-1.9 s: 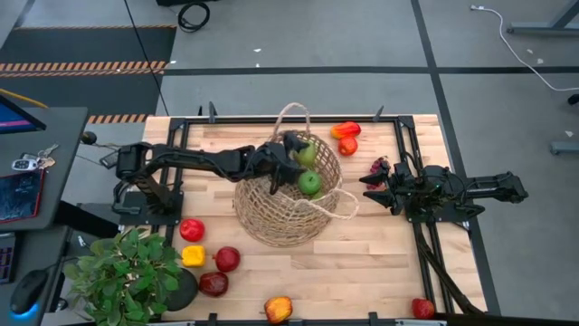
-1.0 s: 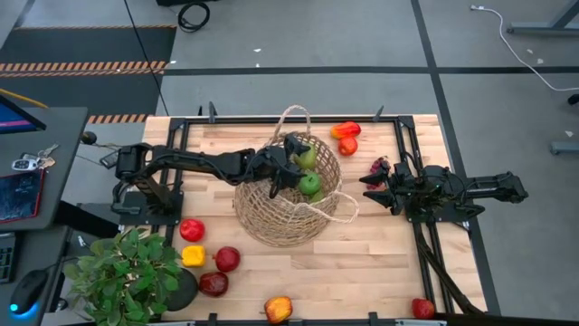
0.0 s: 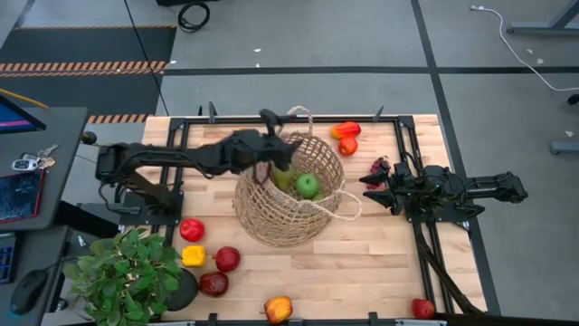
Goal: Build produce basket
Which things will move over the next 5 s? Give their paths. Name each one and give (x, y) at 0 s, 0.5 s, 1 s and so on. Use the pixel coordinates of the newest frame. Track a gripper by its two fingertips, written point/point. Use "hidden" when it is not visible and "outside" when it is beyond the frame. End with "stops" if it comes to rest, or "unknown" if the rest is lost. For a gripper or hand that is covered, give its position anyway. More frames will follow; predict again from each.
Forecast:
robot's left gripper: (296, 117)/(302, 140) (270, 96)/(283, 124) (265, 139)/(263, 168) (264, 175)/(259, 199) (268, 218)/(254, 241) (249, 248)/(230, 267) (246, 250)/(227, 268) (241, 242)/(228, 264) (220, 207)/(218, 232) (195, 214)/(198, 237) (182, 216)/(186, 240)

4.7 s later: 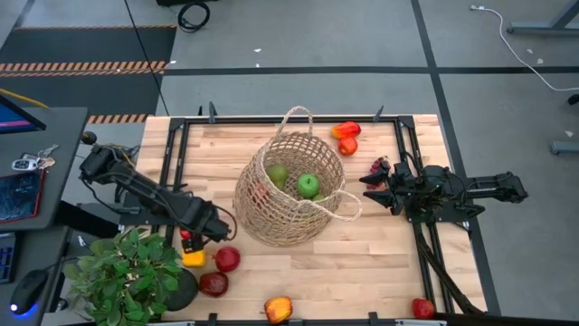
bright red apple: (192, 230) (192, 229) (193, 229) (194, 228) (194, 228) (196, 224) (210, 206) (234, 194) (265, 185) (282, 176) (290, 167)
robot's left gripper: (185, 214)/(189, 238) (181, 216)/(187, 240) (186, 218)/(192, 241) (192, 218)/(197, 240) (192, 220)/(195, 239) (190, 216)/(194, 235) (206, 197)/(211, 217) (237, 190)/(245, 211) (265, 177)/(271, 201) (277, 168)/(279, 195) (284, 151)/(282, 180)

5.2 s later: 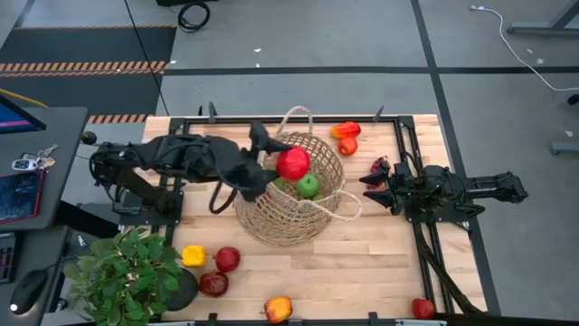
bright red apple: (293, 163) (304, 155) (314, 148) hidden hidden hidden (299, 171) stops
robot's left gripper: (291, 147)/(285, 171) (310, 148)/(295, 156) (323, 134)/(308, 143) (318, 140)/(304, 152) (308, 147)/(299, 163) (304, 148)/(294, 167) (304, 149)/(293, 169) (319, 119)/(315, 146) (279, 116)/(282, 147) (250, 152)/(255, 177) (211, 187)/(224, 204)

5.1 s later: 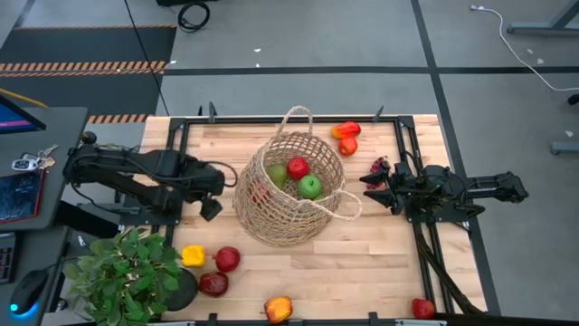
yellow bell pepper: (194, 256) (194, 256) (194, 256) (194, 256) (195, 253) (195, 246) (196, 240) (216, 230) (250, 219) (257, 199) (264, 178)
robot's left gripper: (199, 196)/(215, 212) (173, 232)/(194, 243) (178, 251)/(200, 260) (182, 256)/(203, 267) (185, 252)/(204, 265) (189, 249)/(205, 261) (186, 244)/(202, 255) (197, 230)/(212, 238) (244, 223)/(249, 228) (254, 217)/(254, 222) (268, 182)/(259, 191)

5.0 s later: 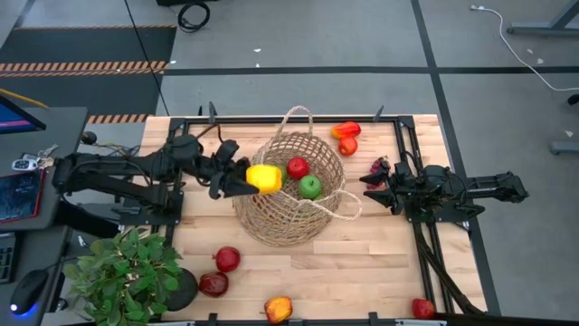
yellow bell pepper: (264, 178) (265, 154) (266, 129) (291, 140) (316, 151) (301, 156) (299, 158) (310, 165) (318, 170) stops
robot's left gripper: (268, 182)/(259, 191) (269, 143)/(268, 164) (262, 117)/(270, 138) (293, 127)/(296, 137) (316, 142)/(310, 152) (298, 145)/(294, 162) (294, 144)/(290, 166) (296, 127)/(299, 150) (265, 92)/(283, 116) (233, 121)/(247, 137) (235, 150)/(242, 166)

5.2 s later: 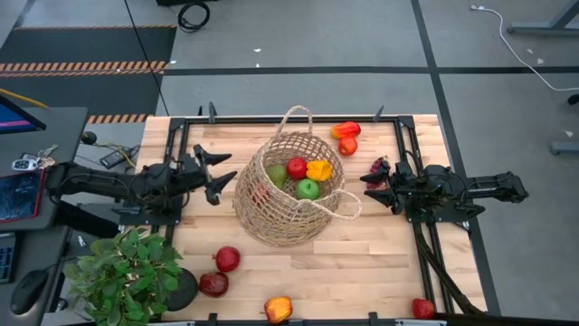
round red-orange fruit: (347, 146) (347, 146) (347, 146) (347, 146) (347, 146) (347, 146) (347, 146) (347, 146) (347, 146) (347, 142) (348, 134)
robot's left gripper: (232, 156)/(237, 171) (229, 165)/(232, 178) (232, 175)/(235, 185) stops
robot's right gripper: (365, 192)/(360, 179) (367, 190)/(361, 179) (372, 188)/(365, 174) (383, 175)/(381, 155) (366, 145)/(376, 133) (351, 142)/(361, 133) (343, 145)/(356, 134) (339, 147)/(352, 135) (339, 154)/(351, 143) (338, 149)/(349, 140) (340, 133)/(347, 123)

